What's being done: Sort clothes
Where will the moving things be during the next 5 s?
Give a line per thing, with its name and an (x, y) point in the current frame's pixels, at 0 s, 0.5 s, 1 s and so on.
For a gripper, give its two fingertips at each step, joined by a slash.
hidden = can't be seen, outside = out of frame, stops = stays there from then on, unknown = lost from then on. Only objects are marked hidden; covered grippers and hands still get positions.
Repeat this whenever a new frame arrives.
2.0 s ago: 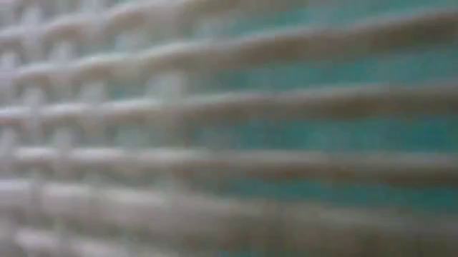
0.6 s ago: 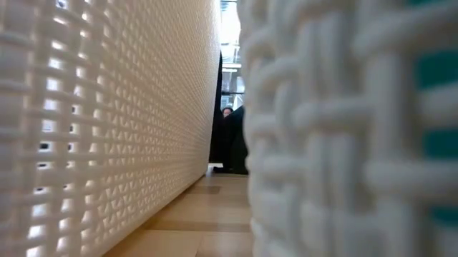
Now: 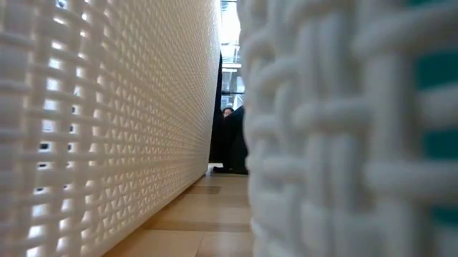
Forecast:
black garment: (216, 121) (215, 120) (222, 61) hidden hidden hidden hidden hidden hidden hidden hidden
black robot gripper: outside outside outside outside outside outside (242, 57)/(253, 43) (244, 81)/(257, 63) (239, 108)/(258, 90) (230, 128)/(257, 113) (227, 135)/(251, 123)

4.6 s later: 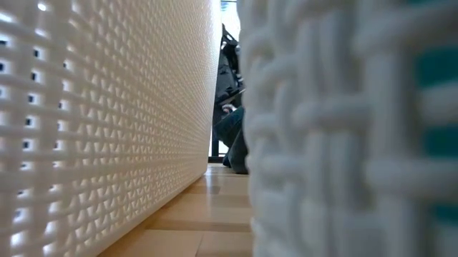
dark jeans: (239, 140) (238, 142) (237, 144) (237, 144) (238, 43) (235, 26) (229, 35) (225, 44) (228, 56) (228, 65) (228, 66)
black robot gripper: (228, 132)/(256, 118) (227, 135)/(250, 125) (227, 139)/(244, 132) (228, 137)/(239, 133) outside outside outside outside outside outside outside

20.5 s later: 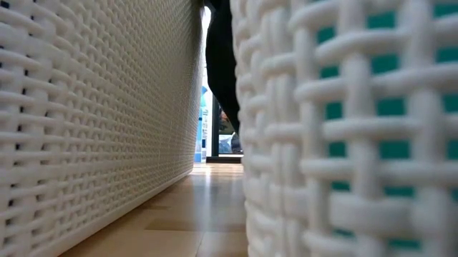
white woven laundry basket: (92, 110) (92, 110) (92, 110) (84, 106) (77, 104) (83, 118) (97, 114) stops
dark jeans: (224, 62) (224, 62) (223, 63) (218, 68) (211, 75) (226, 32) (222, 36) (222, 57) (220, 86) (220, 90) (218, 91)

